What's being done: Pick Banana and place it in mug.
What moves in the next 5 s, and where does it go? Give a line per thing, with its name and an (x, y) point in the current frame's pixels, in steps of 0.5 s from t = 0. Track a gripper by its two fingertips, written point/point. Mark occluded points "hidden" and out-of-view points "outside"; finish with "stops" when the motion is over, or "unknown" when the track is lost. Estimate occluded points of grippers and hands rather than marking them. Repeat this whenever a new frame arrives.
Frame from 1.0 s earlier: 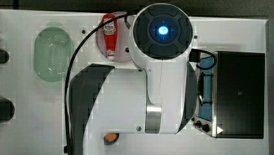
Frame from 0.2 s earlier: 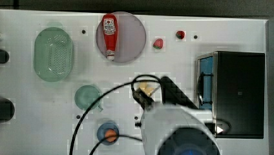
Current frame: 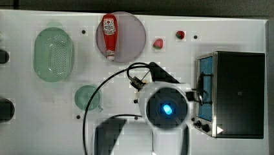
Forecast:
yellow peeled banana: (144, 91) (144, 91) hidden hidden hidden hidden hidden (112, 105) (96, 98) (93, 96) (94, 95)
gripper: (160, 102)/(140, 86) (156, 104)/(138, 98) (153, 95)/(135, 92) (147, 100)/(134, 98) (145, 95)/(137, 94) (153, 95)/(146, 93) (152, 87)/(142, 85) (116, 104)/(105, 102) (87, 102)/(78, 99) (88, 104)/(81, 101) (90, 100)/(78, 93)

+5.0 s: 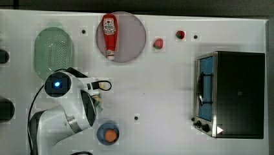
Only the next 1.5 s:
gripper: (90, 100)/(76, 92) (89, 96)/(72, 85) (100, 98)/(83, 83) (146, 96)/(129, 69)

